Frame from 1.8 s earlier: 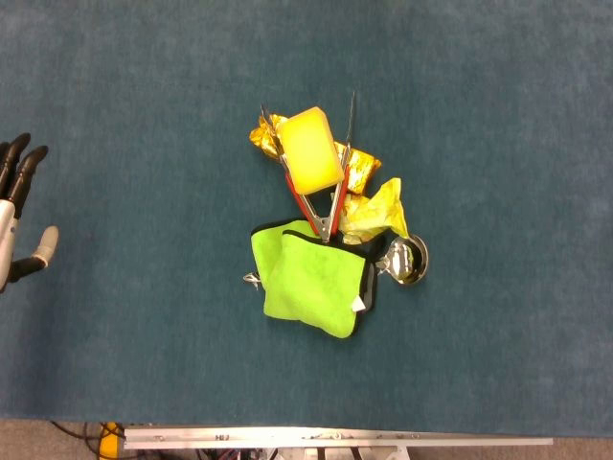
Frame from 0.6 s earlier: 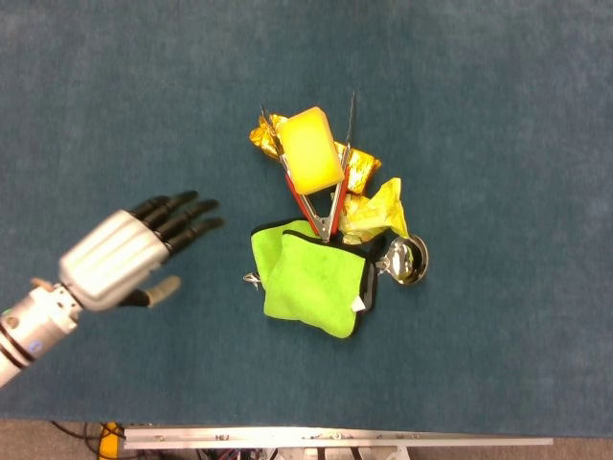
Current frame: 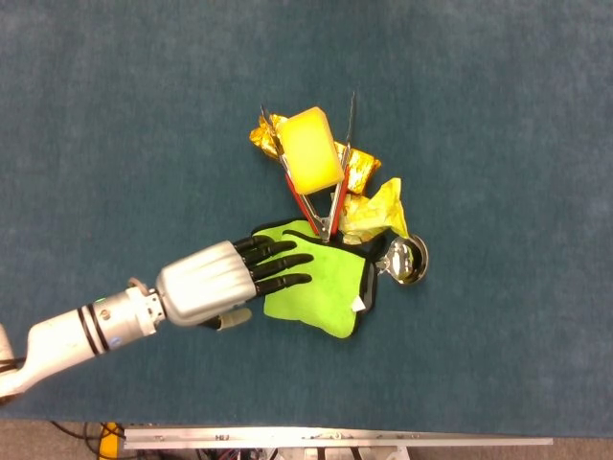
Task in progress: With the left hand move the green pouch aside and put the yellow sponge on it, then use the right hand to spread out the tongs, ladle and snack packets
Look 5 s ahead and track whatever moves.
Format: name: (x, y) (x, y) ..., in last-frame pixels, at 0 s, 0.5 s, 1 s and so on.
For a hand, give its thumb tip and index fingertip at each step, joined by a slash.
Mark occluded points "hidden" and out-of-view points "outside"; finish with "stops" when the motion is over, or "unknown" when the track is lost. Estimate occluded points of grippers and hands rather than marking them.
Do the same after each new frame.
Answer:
green cloth pouch: (312, 278) (312, 278) (311, 278) (307, 282) (289, 280) (247, 261) (197, 214) (150, 193) (110, 182) (104, 195) (104, 195)
yellow sponge: (310, 150) (310, 150) (310, 150) (310, 154) (310, 162) (300, 168) (290, 177) stops
red-handled metal tongs: (315, 170) (315, 170) (315, 170) (313, 174) (309, 181) (298, 181) (282, 186) stops
left robot hand: (249, 312)/(310, 278) (265, 309)/(327, 278) (275, 306)/(331, 272) (285, 305)/(313, 288) (265, 296)/(288, 280) (222, 272)/(243, 253) (171, 230)/(189, 207) (126, 208)/(141, 184) (94, 196)/(110, 165) (118, 196)/(141, 126) (183, 214)/(208, 143)

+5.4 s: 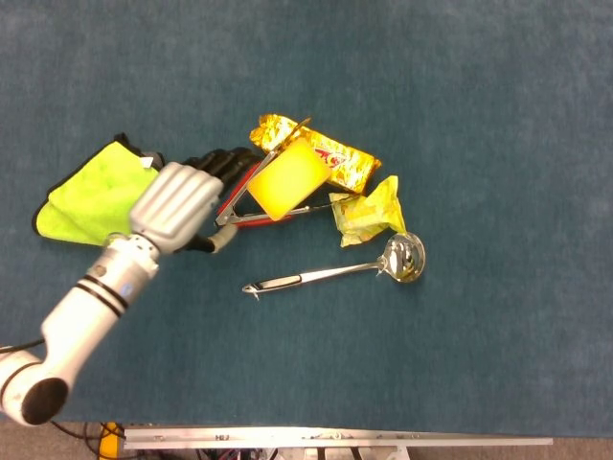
yellow sponge: (288, 178) (288, 178) (289, 178) (289, 177) (290, 172) (284, 173) (263, 173) (200, 178) (127, 190) (100, 195) (99, 195)
left robot hand: (235, 228)/(262, 156) (284, 227)/(300, 150) (300, 221)/(313, 144) (297, 215)/(313, 137) (288, 203)/(304, 124) (281, 196)/(292, 116) (260, 193)/(269, 111) (197, 200)/(204, 117) (121, 215)/(126, 133) (81, 222)/(83, 136) (66, 210)/(53, 116)

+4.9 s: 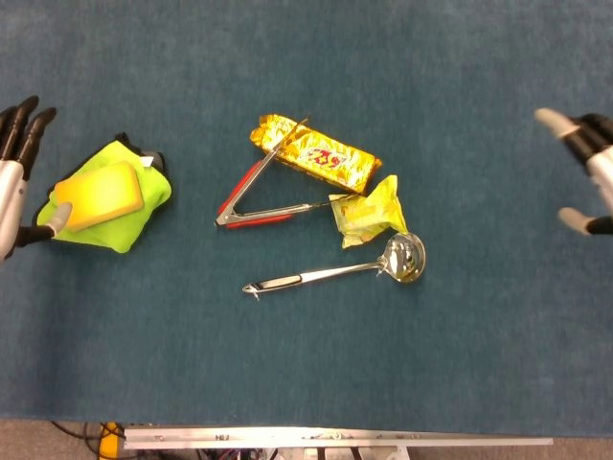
red-handled metal tongs: (278, 187) (278, 187) (278, 187) (278, 187) (278, 187) (278, 187) (292, 198) (294, 199) (300, 202) (308, 224) (320, 259)
small yellow snack packet: (370, 213) (370, 213) (370, 213) (370, 213) (370, 213) (370, 213) (380, 219) stops
left robot hand: (68, 205)/(55, 111) (56, 230)/(46, 137) (45, 244)/(34, 151) (42, 252)/(29, 159) (44, 259)/(31, 166) (48, 265)/(38, 172) (54, 271)/(46, 179) (58, 274)/(52, 182) (60, 275)/(55, 183) (65, 273)/(62, 181) (74, 271)/(73, 179)
right robot hand: (561, 213)/(538, 113) (482, 222)/(425, 144) (432, 224)/(370, 155) (389, 227)/(335, 167) (348, 230)/(306, 184) (331, 231)/(293, 191) (328, 231)/(303, 207) (328, 231)/(308, 211) (333, 236)/(315, 215) (344, 249)/(324, 225) (356, 278)/(338, 255)

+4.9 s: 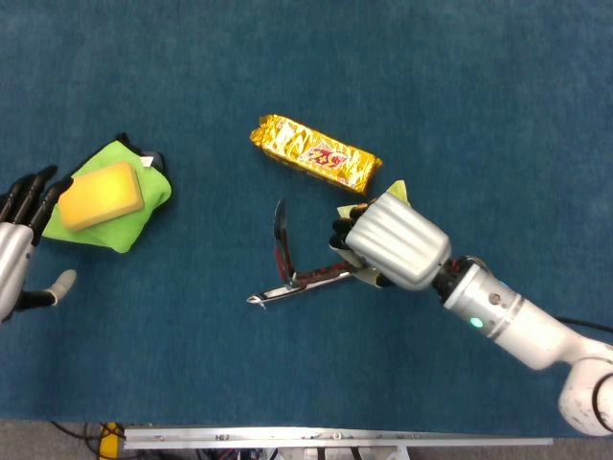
red-handled metal tongs: (316, 255) (334, 277) (369, 289) (383, 301) (383, 301) (383, 301) (383, 301) (385, 304) (395, 316) stops
steel ladle: (344, 273) (344, 273) (344, 273) (346, 271) (346, 271) (346, 271) (346, 271) (346, 269) (349, 260) stops
left robot hand: (73, 271)/(72, 179) (77, 272)/(78, 180) (81, 272)/(85, 181) (85, 273)/(90, 182) (83, 277)/(88, 186) (83, 279)/(87, 189) (78, 281)/(80, 190) (75, 284)/(77, 193) stops
right robot hand: (354, 271)/(335, 248) (365, 303)/(351, 282) (394, 323)/(367, 294) (402, 297)/(341, 237) (425, 220)/(372, 153) (420, 207)/(363, 145) (403, 217)/(344, 155) (404, 245)/(343, 185) (420, 262)/(359, 203) (410, 240)/(351, 181) (398, 249)/(342, 193)

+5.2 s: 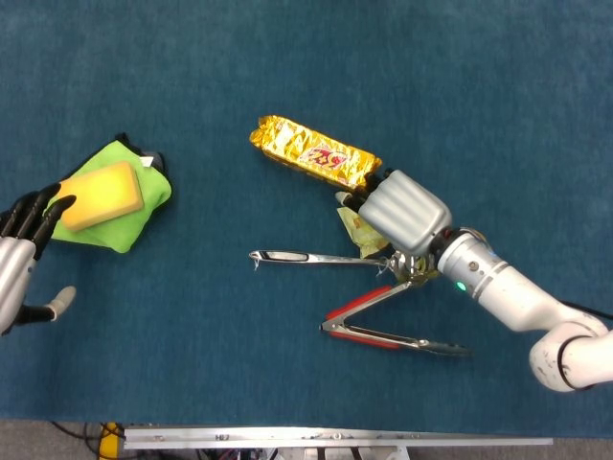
small yellow snack packet: (382, 220) (386, 222) (408, 186) (416, 144) (420, 139) (426, 155) (426, 155) (426, 155) (423, 153) (405, 138) (385, 117)
left robot hand: (73, 287)/(75, 197) (73, 287)/(75, 197) (74, 285)/(76, 195) (70, 285)/(71, 195) (64, 284)/(63, 193) (58, 282)/(56, 191) (58, 282)/(56, 191) (58, 286)/(56, 195) (56, 288)/(54, 198) (51, 287)/(47, 197) (47, 286)/(41, 196)
right robot hand: (393, 253)/(339, 197) (393, 253)/(357, 204) (417, 214)/(385, 164) (422, 171)/(399, 121) (415, 152)/(396, 99) (410, 146)/(390, 86) (452, 182)/(422, 124) (475, 210)/(438, 151) (481, 227)/(441, 166) (449, 204)/(418, 143) (429, 177)/(404, 107)

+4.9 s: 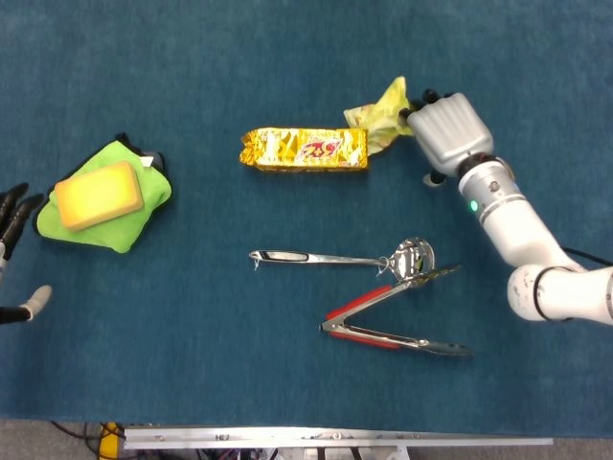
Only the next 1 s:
left robot hand: (48, 287)/(42, 196) (42, 285)/(35, 194) (30, 261)/(16, 169)
right robot hand: (427, 180)/(403, 114) (438, 166)/(407, 79) (512, 164)/(493, 63)

